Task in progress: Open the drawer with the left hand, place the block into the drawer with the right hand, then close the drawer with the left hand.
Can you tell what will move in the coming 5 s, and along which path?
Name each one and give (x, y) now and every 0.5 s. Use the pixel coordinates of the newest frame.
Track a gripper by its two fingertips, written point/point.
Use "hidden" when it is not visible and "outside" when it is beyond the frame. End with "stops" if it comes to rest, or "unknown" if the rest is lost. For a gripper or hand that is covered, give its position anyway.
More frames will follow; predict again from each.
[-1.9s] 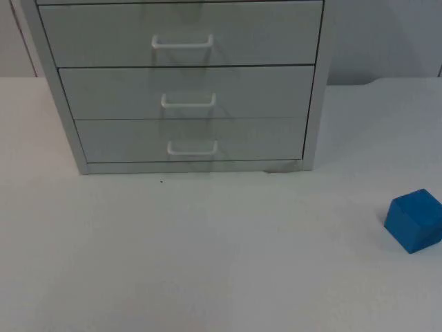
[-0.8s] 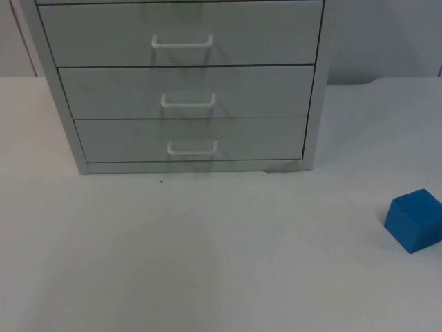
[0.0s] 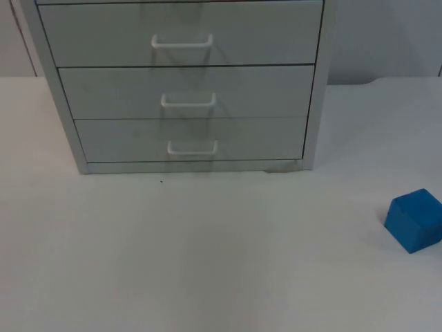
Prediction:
gray drawer with white handle: (190, 140) (190, 140) (190, 140) (190, 140) (190, 140) (190, 140) (190, 140) (190, 140) (190, 145) (188, 165) (186, 185)
robot's left gripper: outside (49, 104)/(98, 109) (151, 119)/(185, 162) (178, 161)/(186, 215) (197, 173)/(194, 217) (189, 145)/(190, 186) (189, 154)/(190, 193) (194, 155)/(196, 193) (189, 168)/(189, 172) (188, 212)/(188, 215) (177, 265)/(177, 269)

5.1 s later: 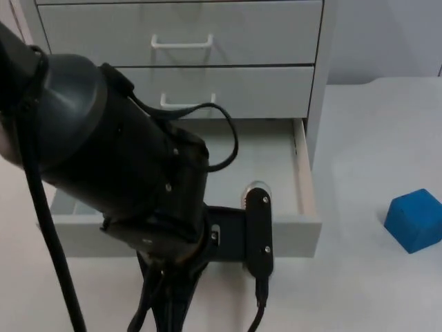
robot's left gripper: (176, 274)/(176, 278) (176, 275)/(175, 290) (173, 246)/(181, 308) (173, 193)/(196, 257) (134, 157)/(165, 217) outside/(22, 123) outside outside outside outside outside
robot's right gripper: outside outside outside outside outside outside outside outside outside outside (404, 198)/outside

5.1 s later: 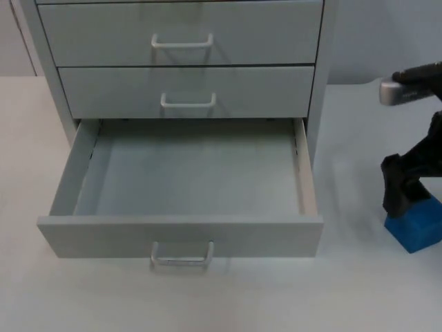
blue block: (416, 221) (417, 221) (422, 203) (440, 128) (382, 112) (296, 133) (248, 163) (220, 189) (213, 196) stops
robot's right gripper: (402, 207)/outside (392, 234)/outside (409, 207)/(439, 198) outside (368, 111)/(406, 103) (265, 143)/(305, 137) (196, 145)/(232, 142) (191, 200)/(223, 194) (186, 202)/(230, 191) (208, 151)/(261, 138) (253, 179)/(310, 160)

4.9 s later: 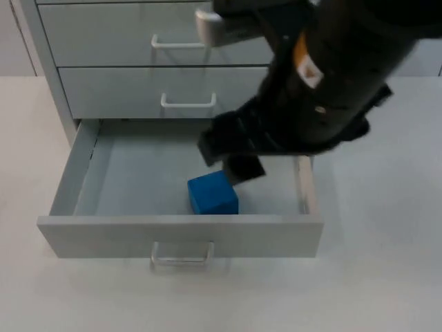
robot's left gripper: outside outside outside outside outside outside outside (37, 94)/(37, 94) (102, 157)/(102, 157) (166, 218)/(166, 218) (200, 250)/(200, 250)
robot's right gripper: (235, 168)/(293, 149) (300, 203)/(358, 180) (311, 201)/(368, 182) (374, 187)/(428, 175) outside outside outside outside outside outside outside

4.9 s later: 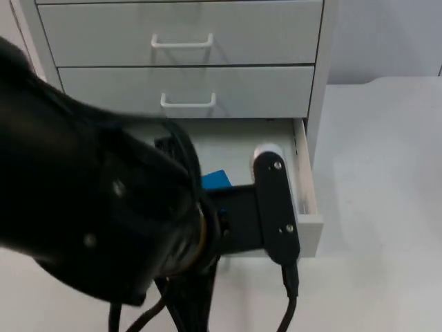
blue block: (213, 196) (213, 195) (213, 194) hidden (216, 127) hidden hidden hidden hidden hidden hidden
gray drawer with white handle: (185, 190) (185, 188) (186, 182) (188, 156) (189, 149) (190, 144) stops
robot's left gripper: (198, 247)/(198, 247) (207, 240)/(207, 240) (189, 235)/(189, 235) (171, 168)/(171, 168) (169, 141)/(169, 141) (170, 134)/(170, 134) (169, 135)/(169, 135) (185, 141)/(185, 141) (172, 90)/(172, 90) outside outside

